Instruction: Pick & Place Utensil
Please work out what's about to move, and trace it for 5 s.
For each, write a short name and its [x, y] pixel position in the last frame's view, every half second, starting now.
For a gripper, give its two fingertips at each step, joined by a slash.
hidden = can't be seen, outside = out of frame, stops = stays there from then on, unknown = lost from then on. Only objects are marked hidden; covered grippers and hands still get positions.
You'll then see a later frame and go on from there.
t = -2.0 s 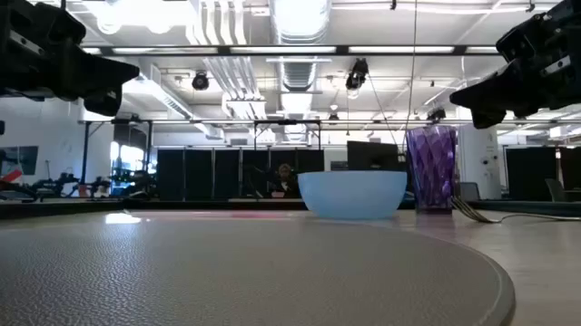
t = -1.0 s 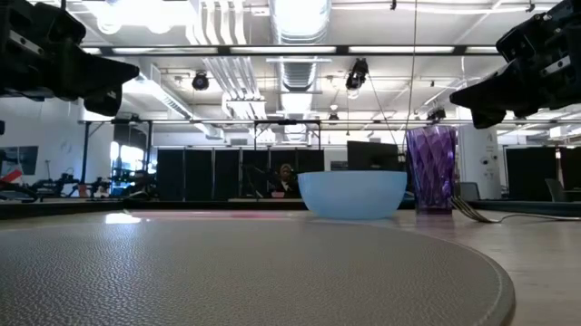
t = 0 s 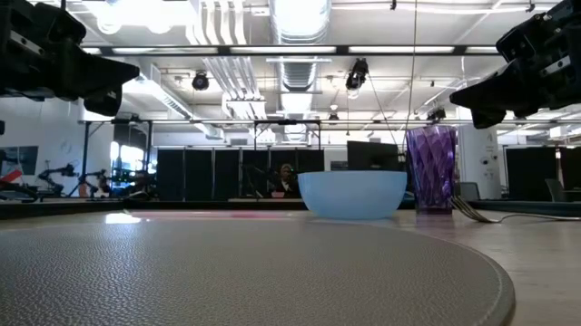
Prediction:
robot's right gripper: [450, 98]/[450, 98] [450, 98]/[450, 98] [450, 97]/[450, 97] [447, 58]/[447, 58] [452, 25]/[446, 35] outside/[423, 19] [415, 6]/[404, 22] [394, 60]/[380, 68] [378, 131]/[364, 133] [373, 163]/[361, 160] [373, 177]/[362, 174]

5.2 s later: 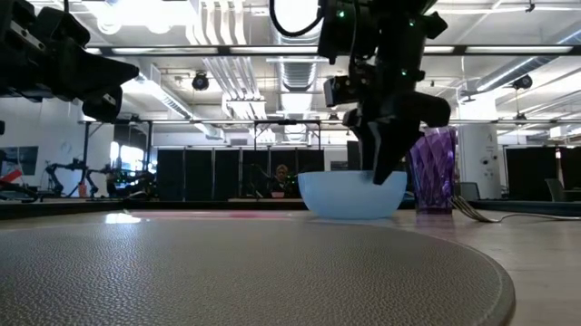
light blue bowl: [352, 194] [357, 193] [352, 168] [323, 99] [291, 41] [240, 39] [184, 48] [140, 81] [113, 147] [121, 156] [128, 165]
robot's left gripper: [132, 79]/[132, 79] [132, 80]/[132, 80] [132, 80]/[132, 80] [138, 82]/[138, 82] [138, 83]/[138, 83] [139, 88]/[139, 88] [139, 93]/[139, 93] [140, 98]/[140, 98] stops
robot's right gripper: [375, 182]/[365, 178] [375, 183]/[374, 183] [376, 161]/[376, 161] [347, 75]/[346, 75] outside outside outside [267, 38]/[267, 38] [277, 126]/[276, 126] [288, 138]/[287, 138] [305, 134]/[271, 135]

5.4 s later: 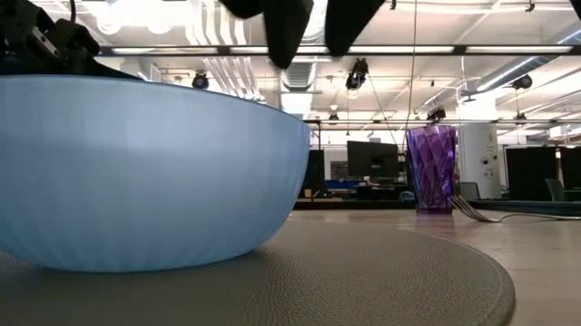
purple faceted cup: [432, 169] [432, 169] [432, 169] [432, 169] [432, 169] [432, 169] [432, 169] [432, 169] [432, 169] [433, 161] [418, 139]
robot's left gripper: [140, 98]/[140, 98] [150, 100]/[146, 91] [153, 69]/[148, 56] [156, 83]/[152, 74] [147, 74]/[142, 65] [149, 71]/[146, 62] [151, 82]/[148, 73] stops
robot's right gripper: [335, 46]/[290, 57] outside outside [378, 23]/[375, 24] [407, 60]/[410, 61] [402, 69]/[410, 73] [404, 100]/[414, 103] [411, 119]/[421, 121] [415, 136]/[424, 137] [425, 140]/[426, 140] [407, 108]/[407, 108]

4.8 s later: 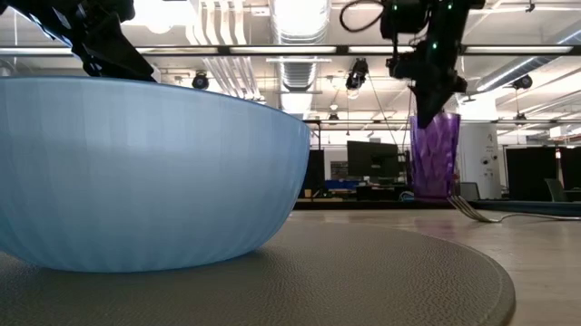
purple faceted cup: [434, 157] [397, 114] [378, 95] [378, 120] [378, 126] [379, 132] [378, 139] [375, 145] [375, 152] stops
robot's right gripper: [420, 127]/[420, 127] [396, 70]/[396, 70] [384, 53]/[384, 53] [390, 74]/[390, 74] [367, 83]/[367, 83] [392, 88]/[392, 88] [383, 102]/[382, 102] [382, 98]/[382, 98] [384, 110]/[384, 110] [387, 110]/[385, 111] [391, 108]/[381, 112]

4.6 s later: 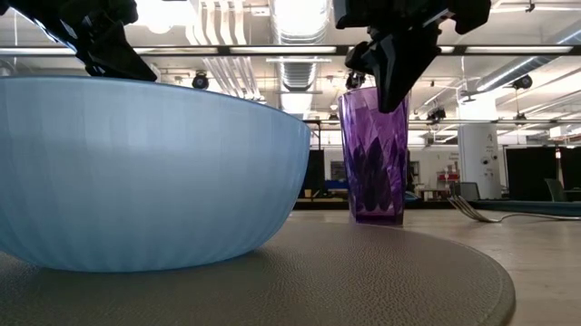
robot's left gripper: [156, 84]/[154, 76] [156, 85]/[154, 78] [164, 89]/[162, 85] [176, 69]/[176, 65] [179, 86]/[176, 83] [175, 137]/[169, 134] [181, 168]/[173, 167] [180, 191]/[171, 190] [182, 201]/[174, 200] [180, 210]/[174, 209] [174, 216]/[170, 218]
robot's right gripper: [388, 110]/[384, 111] [392, 108]/[380, 112] [381, 70]/[367, 78] [393, 35]/[379, 45] outside outside outside/[412, 8] stops

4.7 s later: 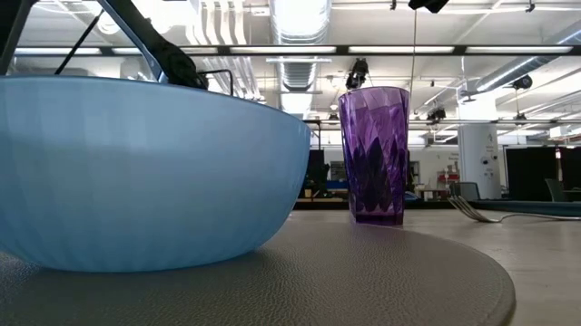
translucent pink straw: hidden hidden hidden hidden hidden hidden [255, 71] [267, 24] [265, 12] [292, 22] [321, 33]
robot's left gripper: [179, 211]/[174, 212] [171, 221]/[167, 224] [165, 225]/[164, 226] [171, 214]/[171, 214] [177, 176]/[177, 176] [202, 130]/[202, 130] [244, 78]/[244, 78] [264, 24]/[264, 24] [260, 17]/[260, 17] [290, 33]/[290, 33] [316, 38]/[316, 38]
robot's right gripper: outside/[412, 6] outside/[413, 5] outside/[413, 5] outside/[414, 4] outside/[416, 4] outside/[416, 3] outside/[414, 1] outside outside outside outside

